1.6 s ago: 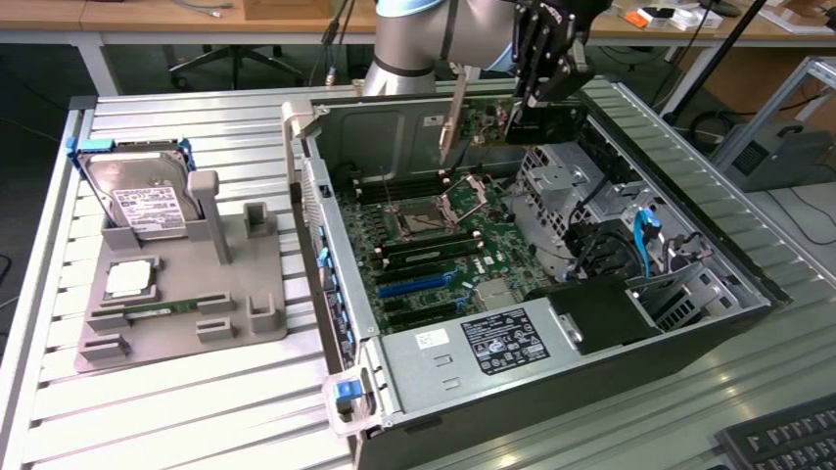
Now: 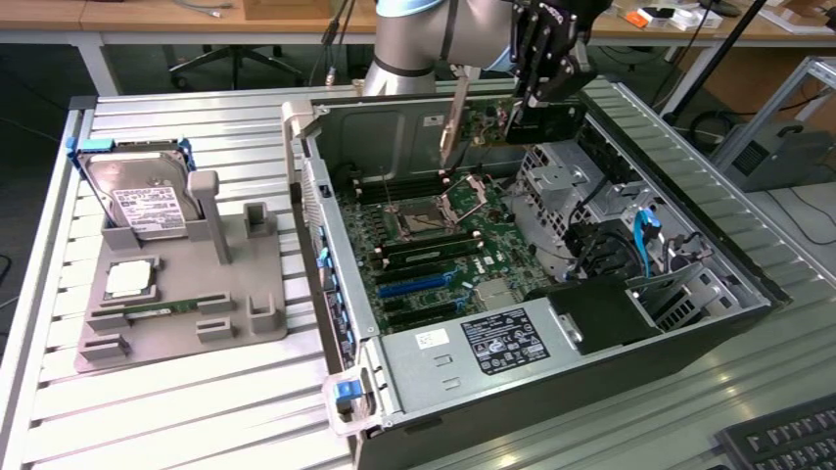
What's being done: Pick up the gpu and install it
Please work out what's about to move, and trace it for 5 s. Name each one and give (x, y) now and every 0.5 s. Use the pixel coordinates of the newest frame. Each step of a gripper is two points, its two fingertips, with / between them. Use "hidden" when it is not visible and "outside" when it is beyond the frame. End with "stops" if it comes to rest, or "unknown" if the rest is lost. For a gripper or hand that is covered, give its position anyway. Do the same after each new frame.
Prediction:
graphics card: (512, 121) (511, 121) (511, 121) (511, 122) (511, 123) (512, 129) (512, 135) (512, 140) stops
gripper: (540, 108)/(545, 116) (539, 108)/(545, 116) (539, 108)/(545, 116) (539, 108)/(545, 116) (539, 108)/(545, 116) (538, 110)/(545, 119) (541, 119)/(548, 128) (541, 122)/(548, 131) (541, 127)/(548, 137) stops

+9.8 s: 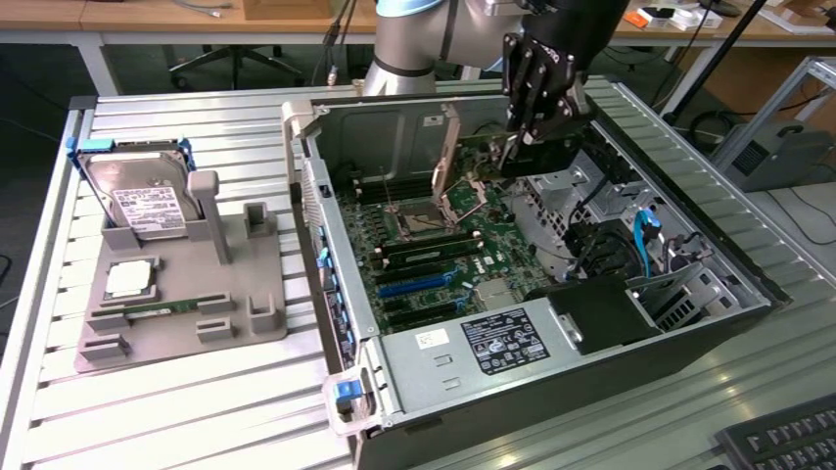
graphics card: (504, 155) (504, 156) (503, 156) (502, 157) (500, 158) (498, 160) (497, 161) (495, 162) stops
gripper: (534, 138)/(541, 148) (533, 139)/(540, 148) (531, 139)/(538, 149) (530, 140)/(537, 149) (529, 140)/(536, 150) (527, 141)/(534, 150) (525, 142)/(532, 151) (524, 143)/(530, 152) (523, 144)/(529, 154) stops

